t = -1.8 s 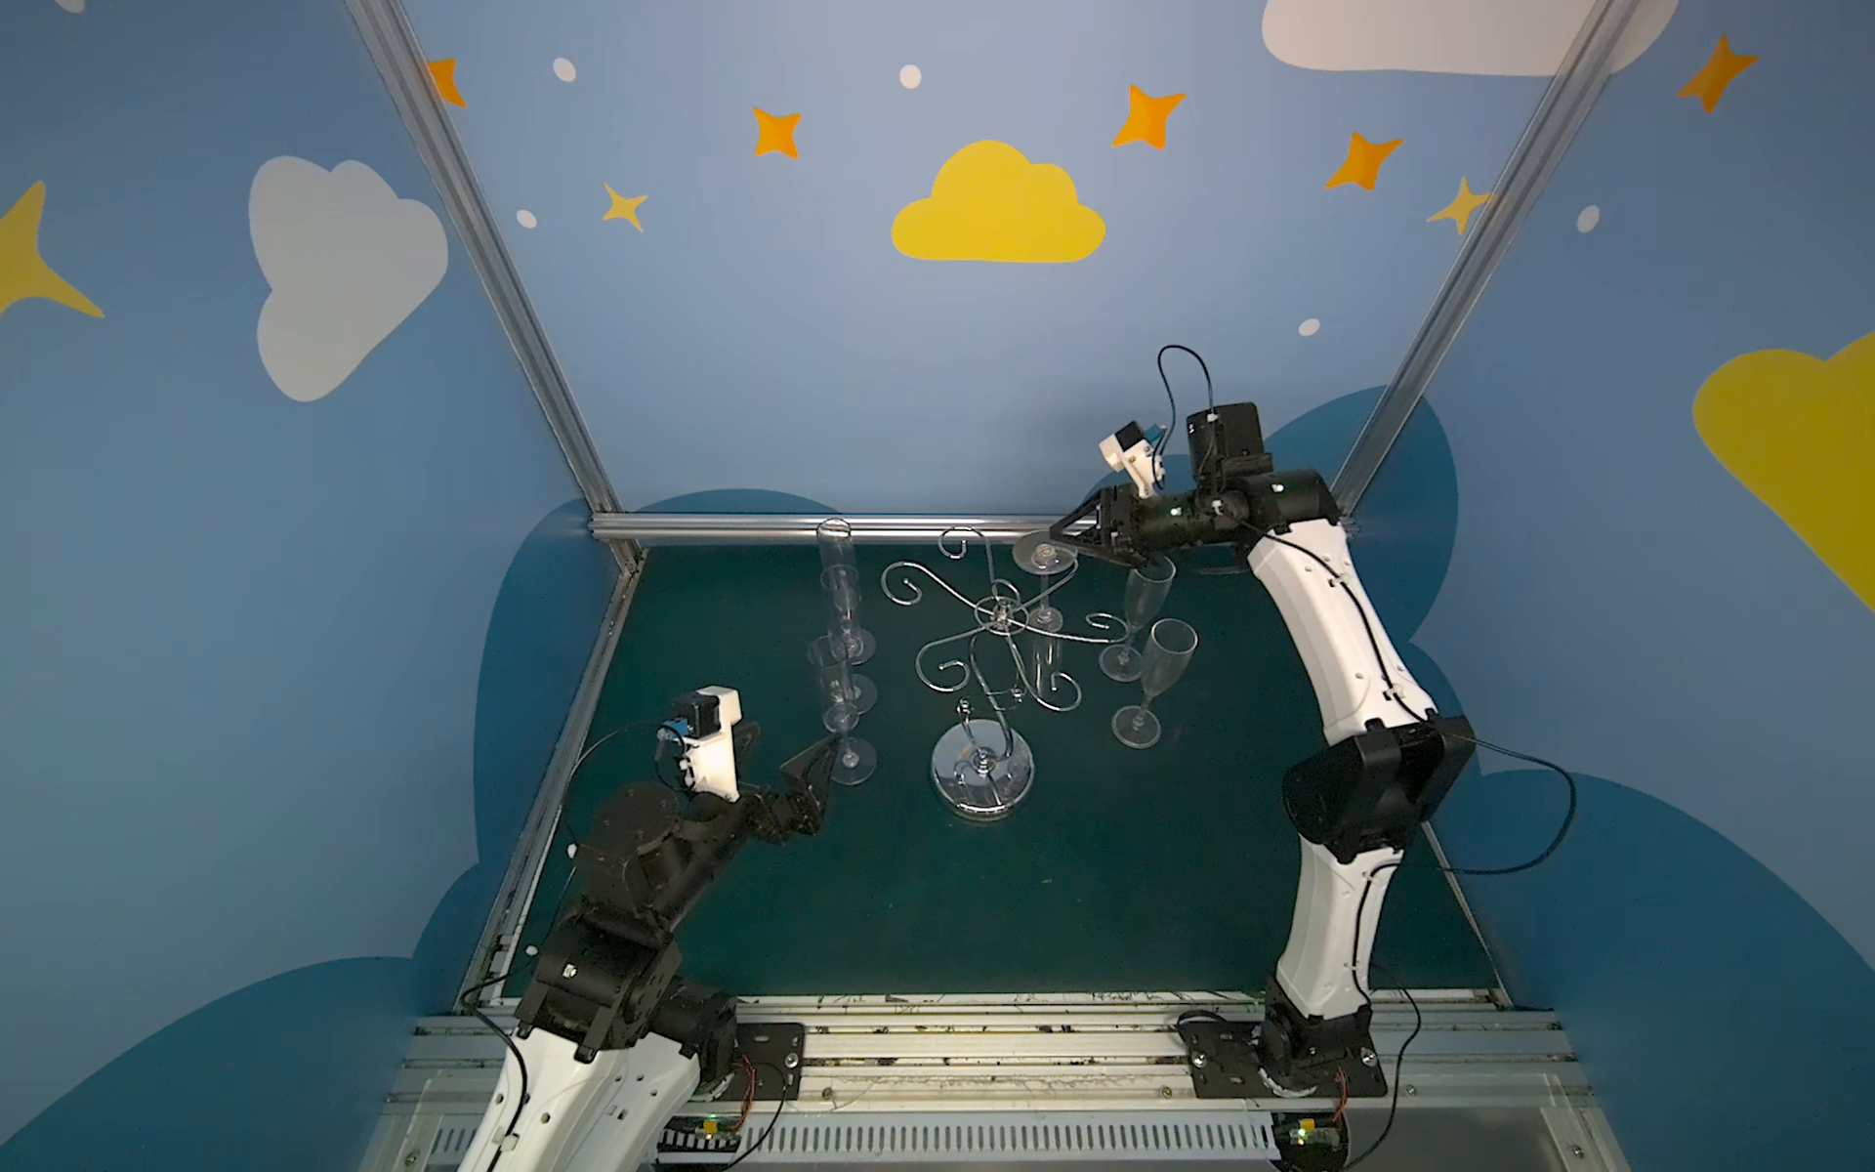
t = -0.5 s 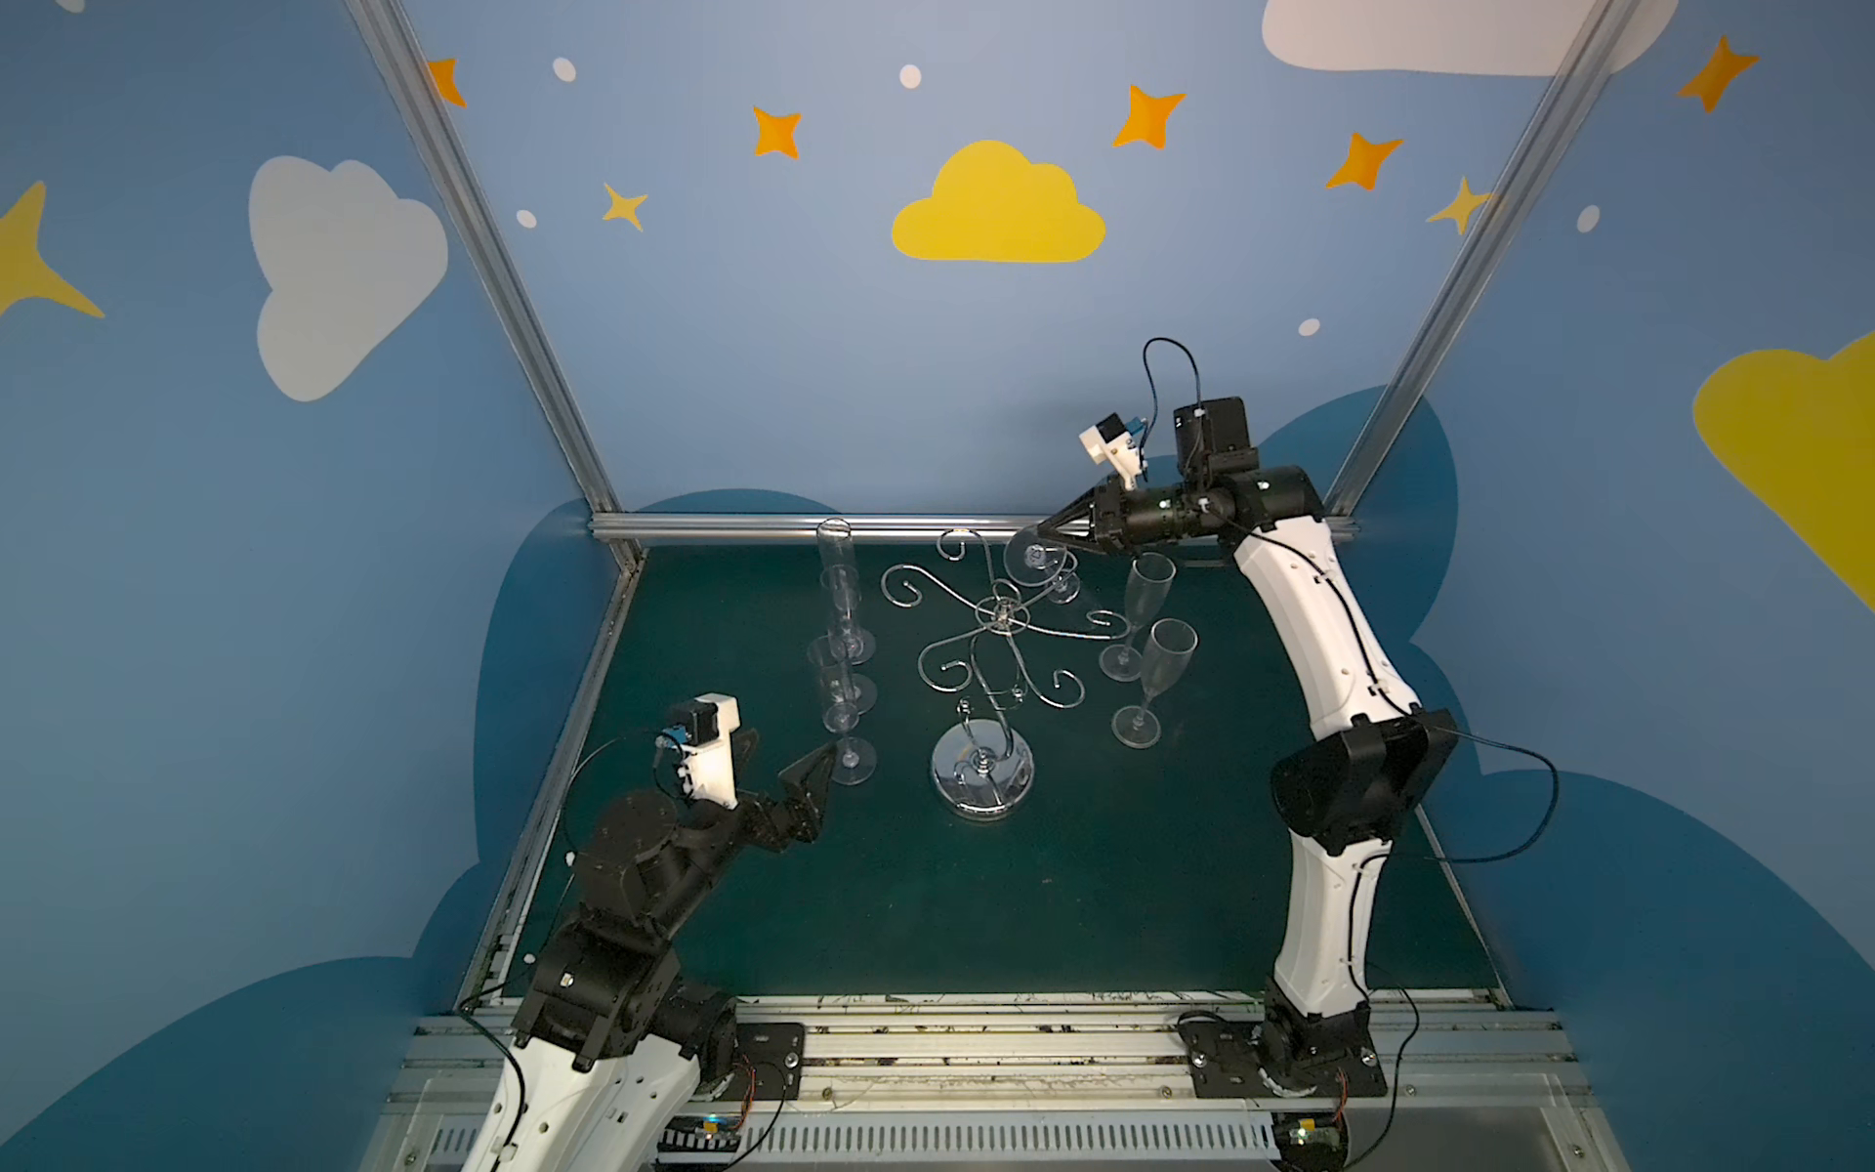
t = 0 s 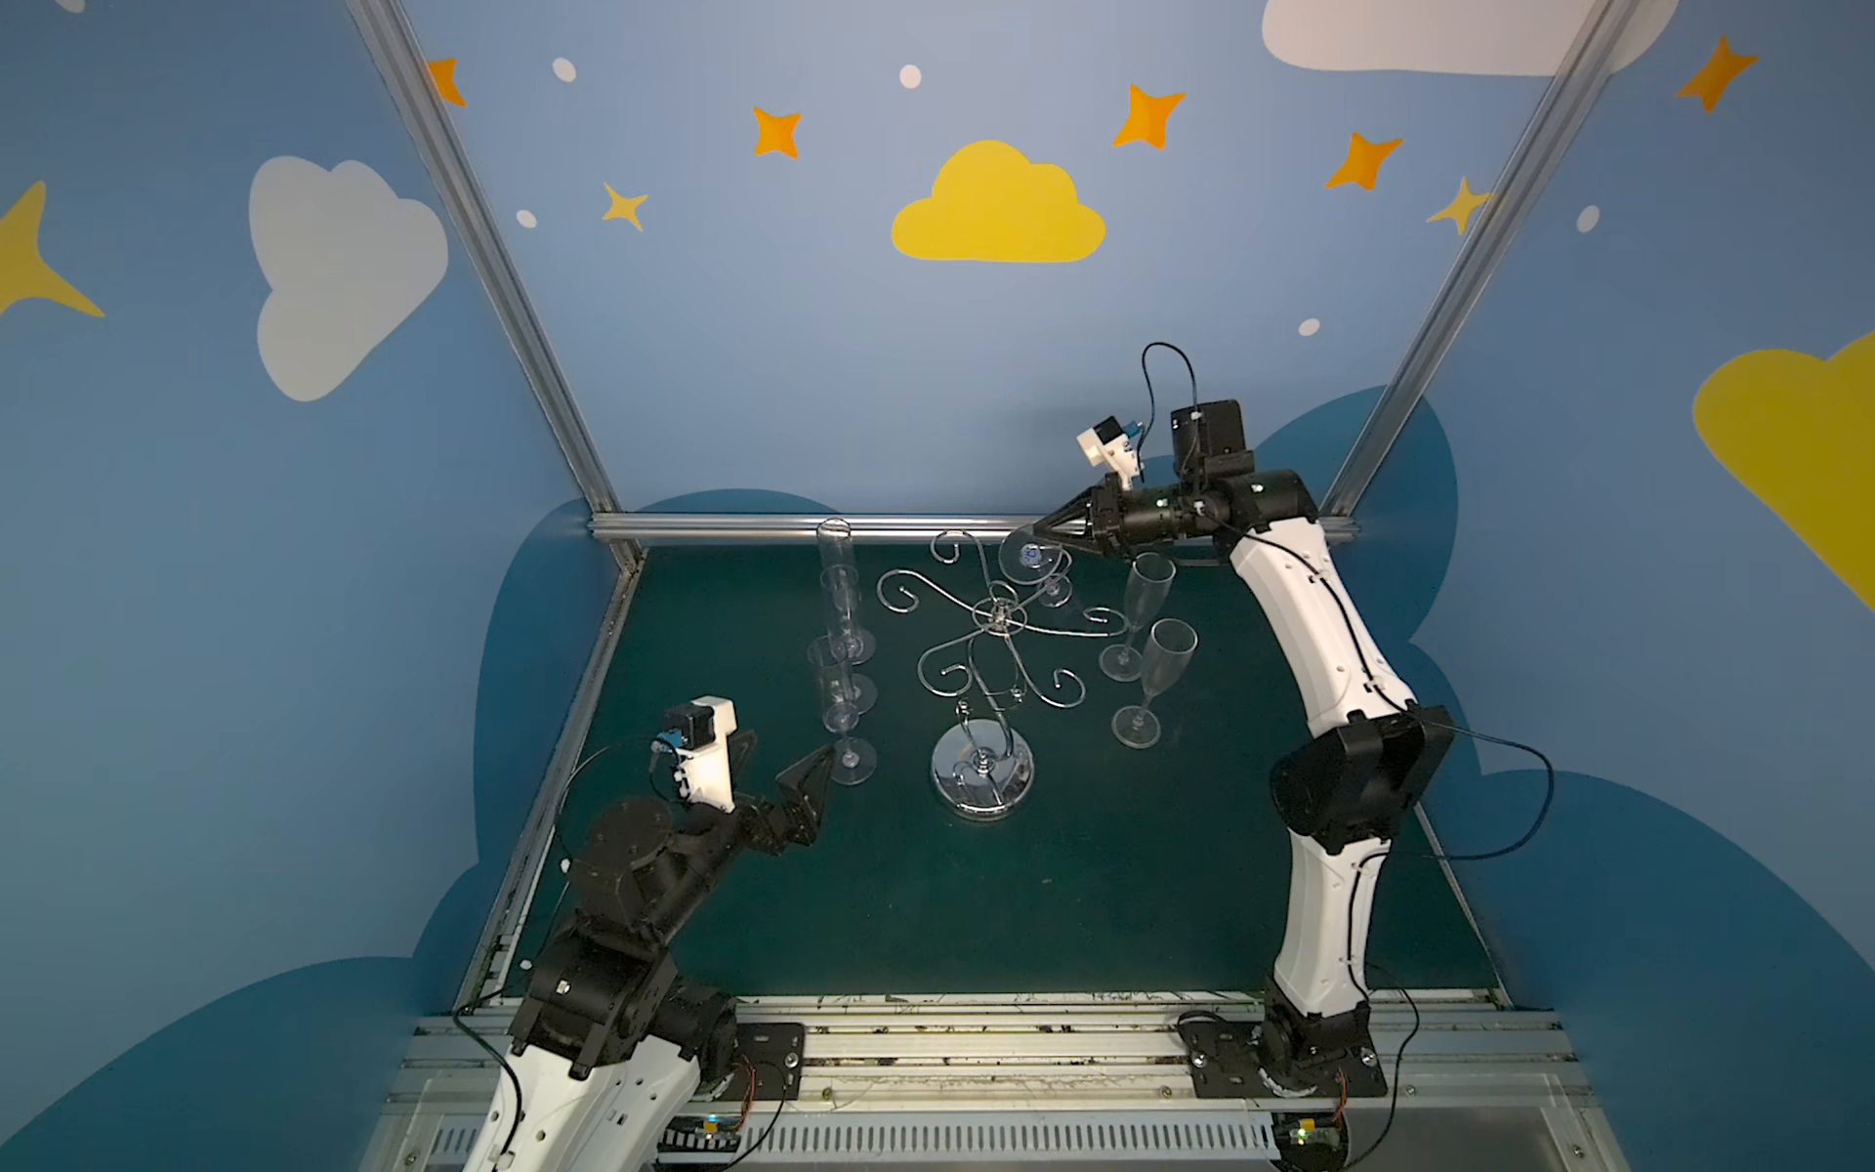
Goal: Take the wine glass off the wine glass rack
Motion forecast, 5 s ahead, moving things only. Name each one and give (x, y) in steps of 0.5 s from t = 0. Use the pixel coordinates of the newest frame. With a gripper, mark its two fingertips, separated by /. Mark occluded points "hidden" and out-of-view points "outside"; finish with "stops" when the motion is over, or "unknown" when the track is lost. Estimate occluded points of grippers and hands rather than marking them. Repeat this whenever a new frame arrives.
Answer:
clear wine glass: (1046, 571) (1046, 565) (1050, 559) (1036, 552) (1010, 544) (1015, 518) (1050, 479) (1082, 470) (1087, 541) (1049, 580) (1018, 606)
left gripper: (832, 747)/(756, 732) (832, 747)/(756, 732) (832, 747)/(756, 732) (832, 747)/(756, 732) (832, 747)/(756, 732) (832, 746)/(756, 732) (843, 732)/(769, 716) (882, 706)/(820, 681) (946, 702)/(911, 671) (993, 722)/(968, 689) (1019, 729)/(1002, 703)
right gripper: (1034, 530)/(1037, 524) (1043, 519)/(1046, 513) (1054, 510)/(1056, 504) (1041, 502)/(1044, 496) (1013, 494)/(1016, 488) (1014, 468)/(1017, 462) (1042, 456)/(1045, 449) (1065, 516)/(1069, 507) (1058, 678)/(1063, 669) (1028, 752)/(1033, 744) (1000, 785)/(1003, 778)

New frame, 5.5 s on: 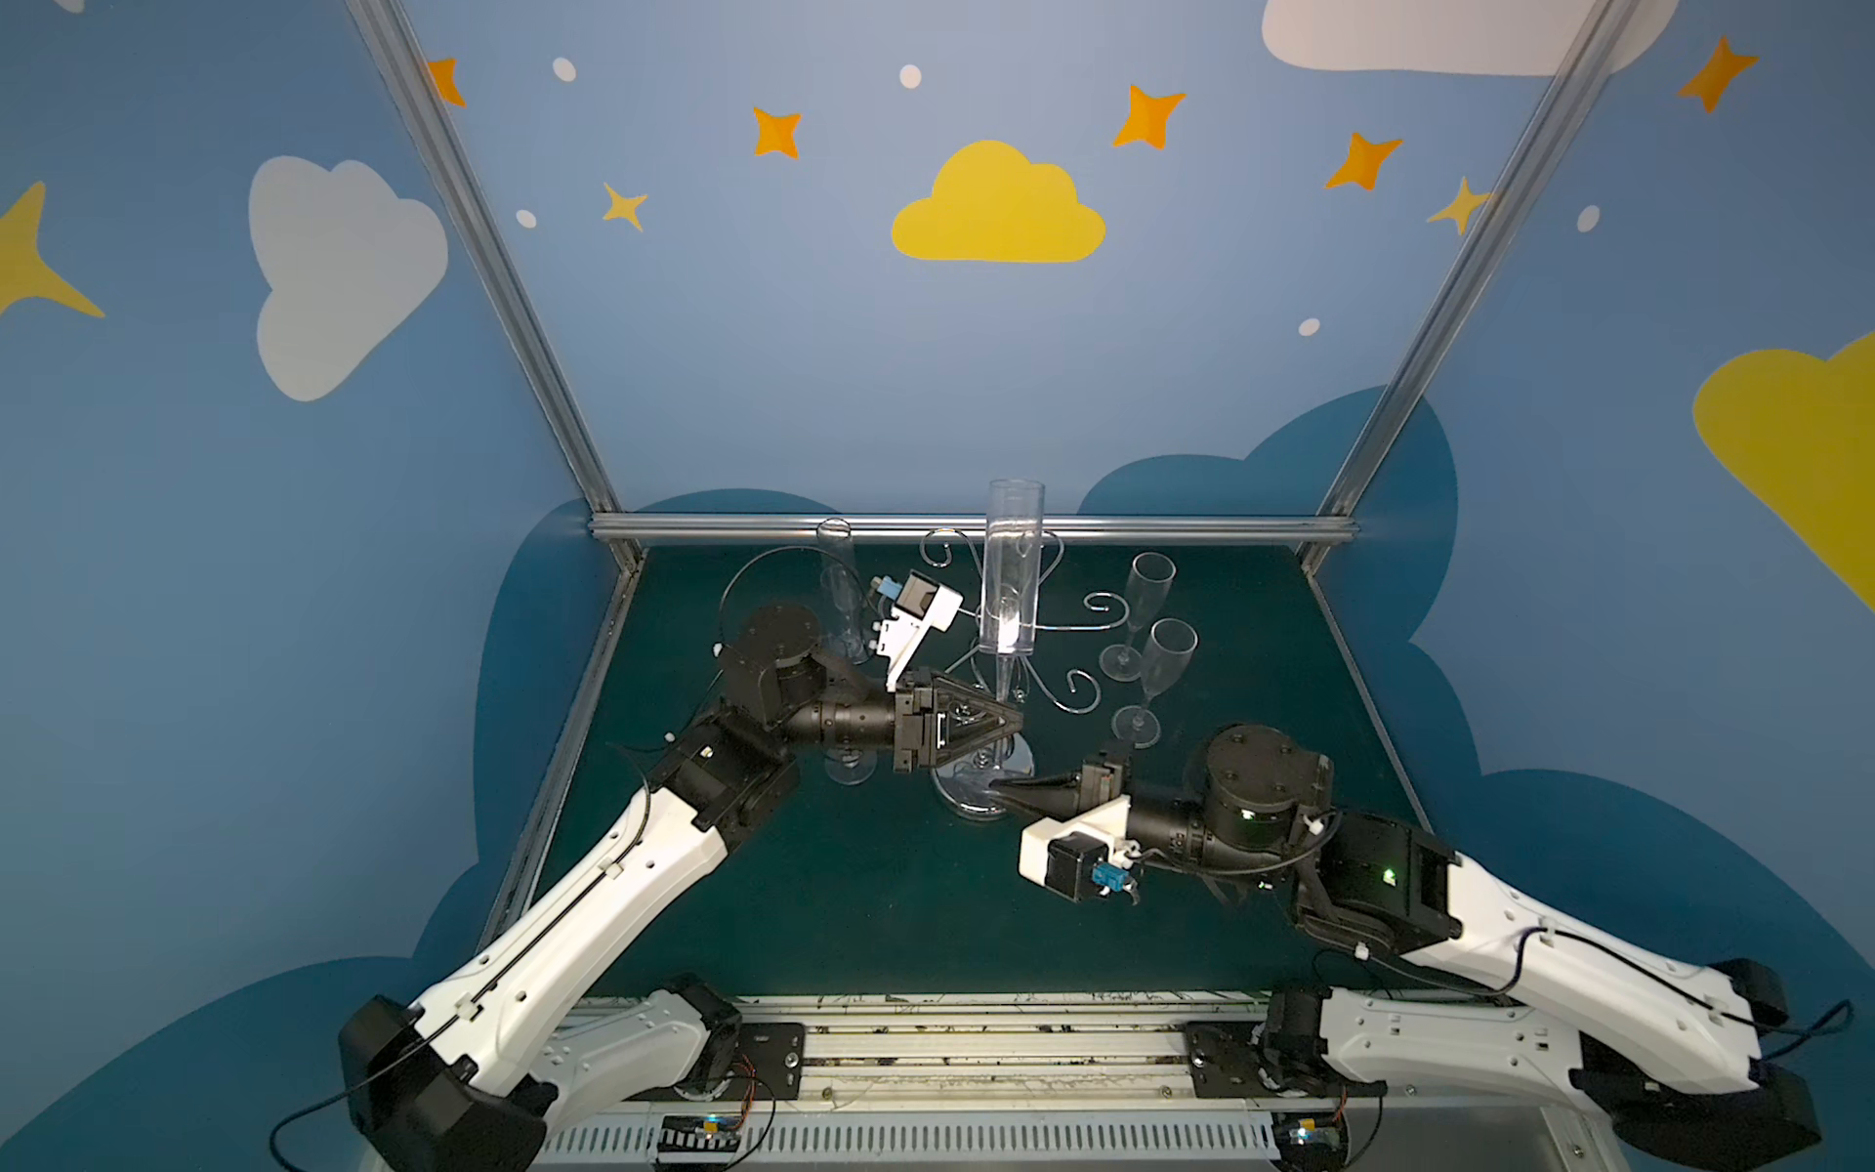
clear wine glass: (1008, 612) (1002, 612) (981, 601) (976, 618) (990, 627) (1003, 630) (1026, 659) (1119, 742) (1160, 772) (1175, 763) (1175, 755)
left gripper: (1025, 721)/(1017, 709) (1025, 718)/(1022, 706) (1008, 712)/(1005, 703) (987, 706)/(981, 697) (979, 710)/(973, 701) (984, 717)/(969, 706) (987, 728)/(935, 701) (943, 737)/(896, 687) (921, 744)/(871, 692) (910, 744)/(860, 694) (908, 744)/(856, 694)
right gripper: (987, 791)/(990, 782) (981, 794)/(984, 785) (1014, 803)/(1063, 686) (1011, 650)/(1069, 560) (944, 650)/(1035, 589) (959, 627)/(1042, 592) (983, 655)/(1068, 622) (1080, 734)/(1162, 702) (1126, 759)/(1195, 736) (1145, 730)/(1207, 723) (1148, 714)/(1212, 714)

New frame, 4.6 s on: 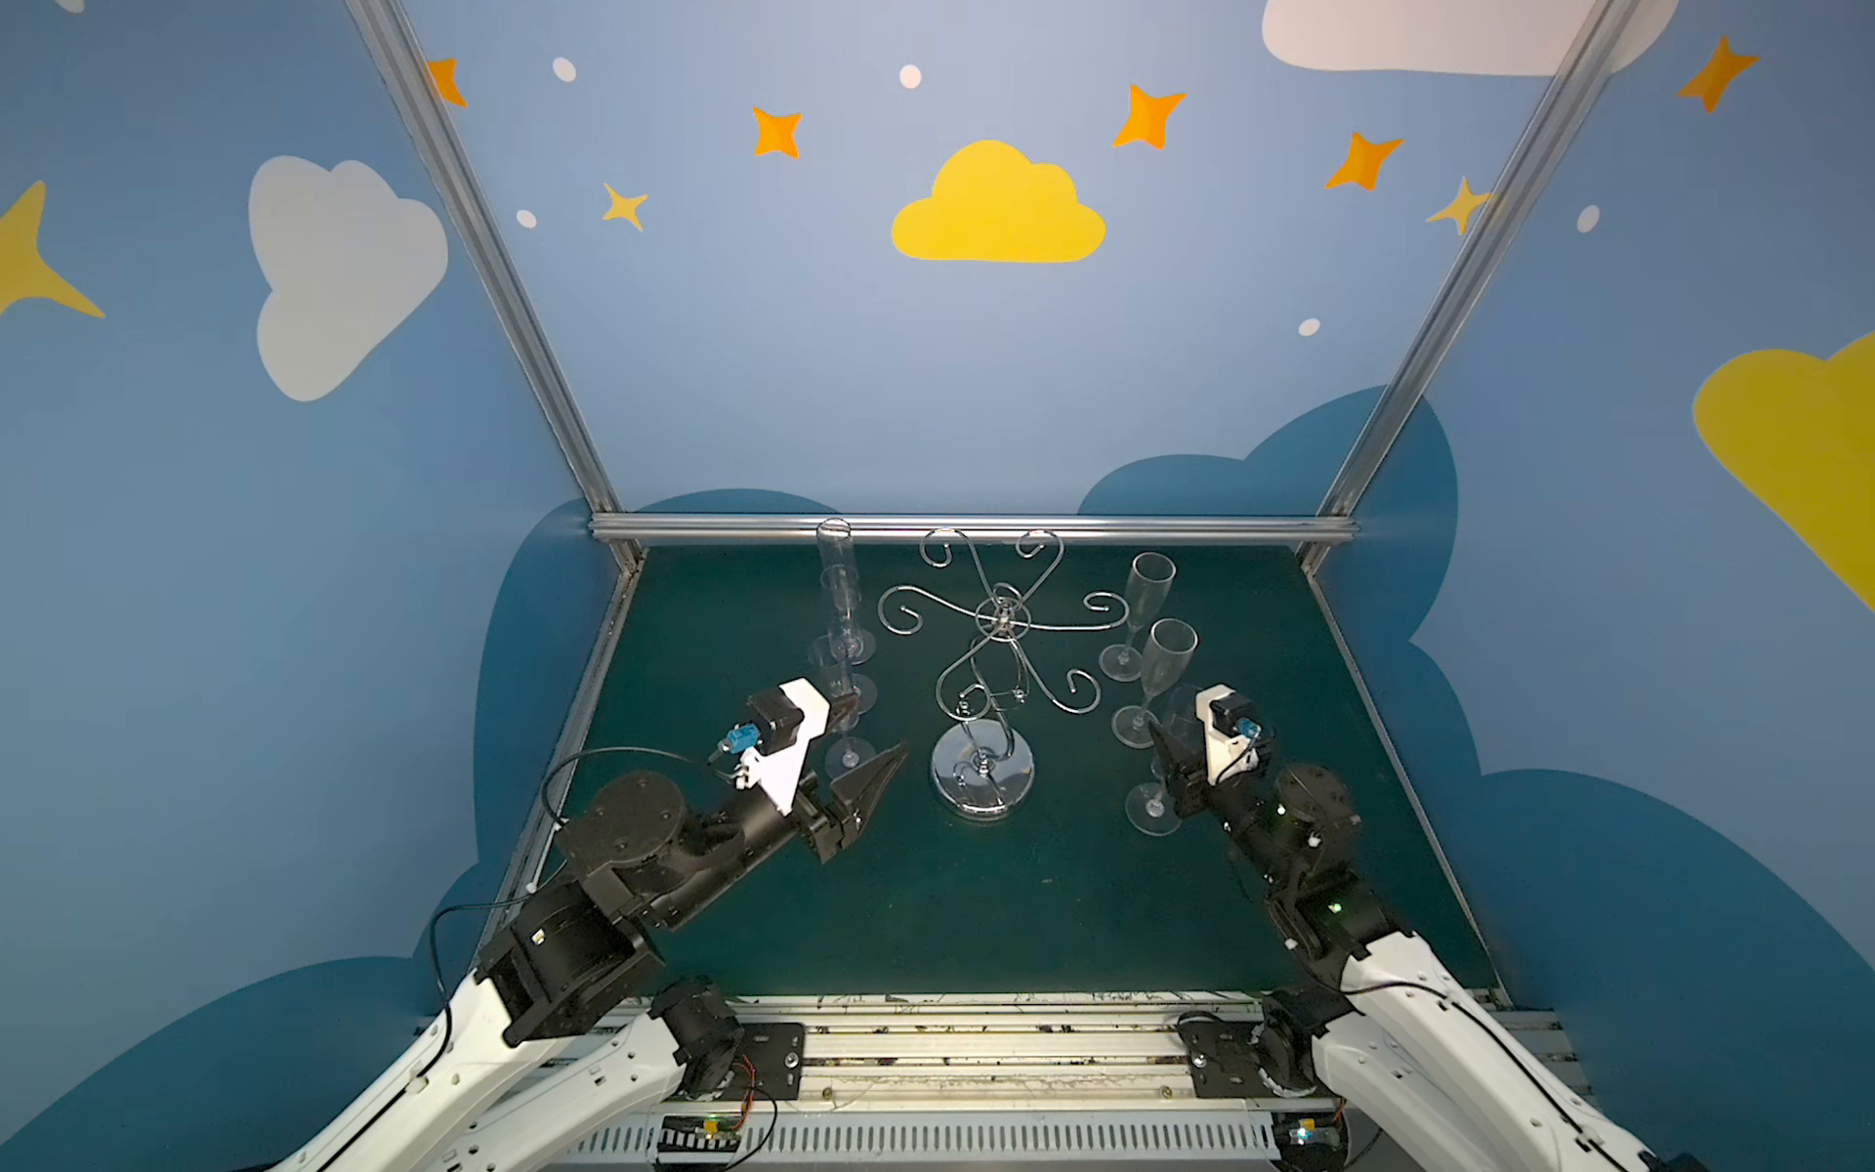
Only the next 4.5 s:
left gripper: (908, 744)/(858, 694) (908, 744)/(855, 694) (910, 741)/(857, 691) (911, 738)/(858, 689) (895, 730)/(818, 683) (828, 662)/(718, 620) (731, 710)/(617, 711) (747, 724)/(640, 727) (769, 718)/(665, 720) (786, 712)/(683, 715)
right gripper: (1148, 724)/(1210, 721) (1148, 712)/(1213, 712) (1147, 710)/(1213, 710) (1144, 710)/(1218, 709) (1150, 716)/(1247, 706) (1199, 623)/(1304, 609) (1260, 655)/(1356, 652) (1220, 711)/(1311, 708) stops

